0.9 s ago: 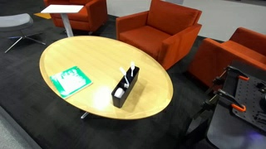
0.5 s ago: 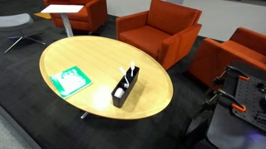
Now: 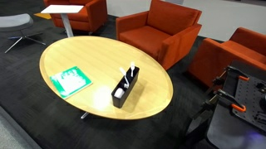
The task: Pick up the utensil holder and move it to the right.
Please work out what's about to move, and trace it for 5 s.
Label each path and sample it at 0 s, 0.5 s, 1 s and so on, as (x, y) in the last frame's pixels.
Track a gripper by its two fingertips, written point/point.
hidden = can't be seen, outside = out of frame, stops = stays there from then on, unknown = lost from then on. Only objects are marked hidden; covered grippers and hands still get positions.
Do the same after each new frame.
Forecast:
gripper: outside outside/(194, 0) (174, 36)/(159, 37) (172, 39)/(156, 40) (167, 52)/(152, 52) (156, 66)/(141, 63) (152, 70)/(138, 68) (149, 73)/(136, 71) (148, 76)/(134, 74) (146, 76)/(133, 75) (141, 77)/(135, 77)

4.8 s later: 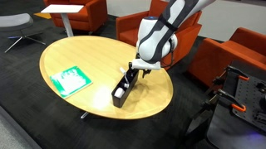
black utensil holder with white cutlery: (126, 87) (131, 90) (132, 82) (132, 74) (134, 66) (135, 61) (137, 60) (139, 59) (141, 58) stops
gripper: (143, 76)/(134, 76) (138, 77)/(136, 77) (139, 75)/(138, 75) (142, 64)/(141, 64) (142, 62)/(142, 62) (147, 56)/(146, 56) (150, 54)/(150, 54) (150, 57)/(150, 57) (152, 58)/(152, 58) (153, 60)/(153, 58) (154, 59)/(152, 53)

